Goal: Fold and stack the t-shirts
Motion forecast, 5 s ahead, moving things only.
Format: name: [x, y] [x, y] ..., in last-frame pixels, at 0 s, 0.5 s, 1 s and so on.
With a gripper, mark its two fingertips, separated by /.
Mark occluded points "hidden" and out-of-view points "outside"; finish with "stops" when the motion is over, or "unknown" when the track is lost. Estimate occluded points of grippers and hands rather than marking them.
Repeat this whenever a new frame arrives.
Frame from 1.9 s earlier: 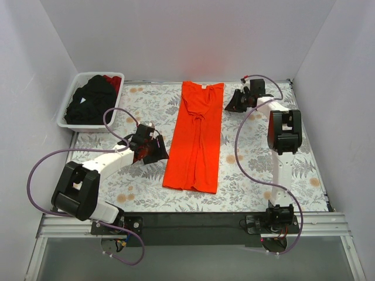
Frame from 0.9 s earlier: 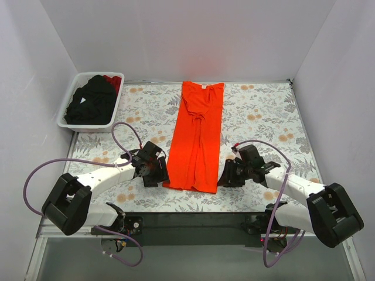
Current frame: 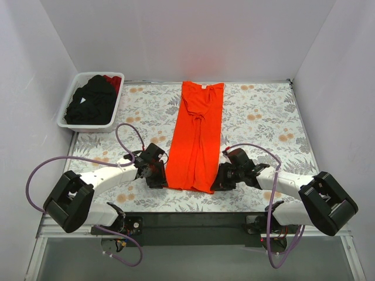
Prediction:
orange t-shirt: [196, 139] [198, 154] [198, 144] [198, 135] [198, 133] stops
robot's left gripper: [163, 187]/[167, 186] [167, 209]/[168, 209] [177, 170]/[179, 169] [176, 142]/[178, 141] [175, 133]/[176, 133] [173, 132]/[175, 132] [170, 136]/[178, 134] [178, 165]/[181, 165] [178, 165]/[181, 165] [174, 169]/[178, 168] [173, 158]/[177, 157]
robot's right gripper: [211, 189]/[212, 189] [220, 207]/[220, 207] [220, 174]/[220, 174] [220, 141]/[220, 141] [222, 133]/[222, 133] [220, 134]/[220, 134] [220, 127]/[223, 127] [211, 142]/[211, 142] [208, 131]/[208, 131] [202, 128]/[204, 128] [195, 124]/[196, 124]

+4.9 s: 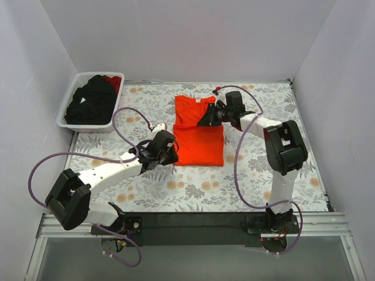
orange t-shirt: [198, 132] [198, 132] [198, 132] [198, 132] [198, 132] [198, 133] [195, 138] [193, 141] [193, 141] [193, 163] [195, 171]
robot's left gripper: [174, 158]/[178, 157] [169, 160]/[173, 159] [170, 159]/[176, 156] [166, 163]/[176, 161] [170, 163]/[176, 162] [174, 164]/[176, 164] [172, 176]/[173, 176] [172, 176]/[173, 176] [172, 176]/[173, 176] [172, 190]/[174, 190] [168, 196]/[169, 196]
robot's right gripper: [197, 125]/[198, 125] [196, 119]/[197, 119] [209, 132]/[212, 133] [222, 158]/[228, 158] [226, 166]/[233, 165] [228, 165]/[234, 164] [218, 169]/[225, 168] [217, 172]/[222, 171] [218, 173]/[220, 173] [214, 188]/[214, 188] [222, 206]/[222, 206]

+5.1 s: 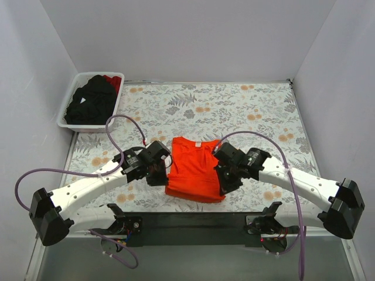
orange t-shirt: [195, 171] [197, 164] [197, 158] [197, 156] stops
robot's left gripper: [167, 184]/[168, 184] [169, 152]/[170, 151] [172, 138]/[173, 137] [170, 137]/[174, 136] [173, 132]/[178, 131] [183, 138]/[185, 138] [180, 133]/[183, 131] [186, 150]/[189, 149] [178, 169]/[180, 168] [164, 164]/[167, 162] [151, 150]/[158, 148]
robot's right gripper: [221, 194]/[221, 194] [221, 159]/[221, 159] [224, 144]/[224, 144] [220, 142]/[222, 142] [215, 132]/[220, 131] [209, 139]/[212, 139] [214, 130]/[217, 131] [202, 160]/[204, 160] [209, 170]/[211, 170] [210, 166]/[212, 166] [199, 161]/[201, 161]

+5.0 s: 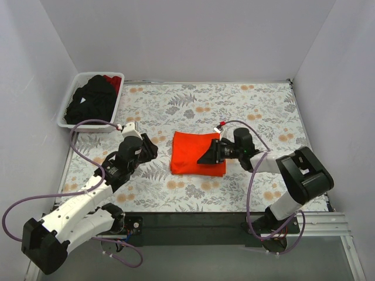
orange t-shirt: [197, 154] [197, 154] [197, 154] [197, 154] [199, 153] [217, 137] [249, 112] [265, 100] [265, 100] [267, 100] [272, 96]
robot's left gripper: [151, 149]/[157, 147] [147, 148]/[155, 147] [138, 149]/[157, 146] [131, 148]/[153, 144] stops
robot's right gripper: [197, 161]/[199, 161] [189, 168]/[191, 168] [212, 157]/[223, 156] [216, 165]/[227, 165] [217, 165]/[218, 164] [239, 138]/[239, 138] [276, 110]/[276, 110] [283, 99]/[290, 100] [251, 101]/[258, 100] [245, 111]/[250, 109] [256, 105]/[256, 105]

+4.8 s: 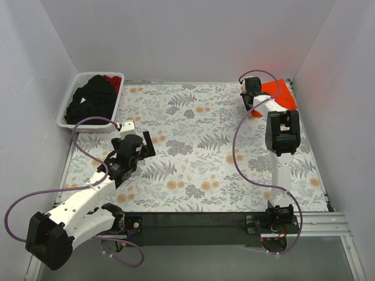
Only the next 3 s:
orange t-shirt: [270, 98] [275, 94] [278, 91] stops
robot's left gripper: [130, 149]/[150, 144] [131, 151]/[151, 147] [131, 152]/[152, 147] [132, 152]/[152, 148] [132, 150]/[152, 145] [123, 143]/[143, 136] [108, 146]/[126, 138]
robot's right gripper: [254, 108]/[254, 108] [260, 101]/[260, 101] [261, 100]/[261, 100] [260, 98]/[262, 97] [246, 94]/[257, 90] [257, 102]/[280, 101] [268, 138]/[291, 138]

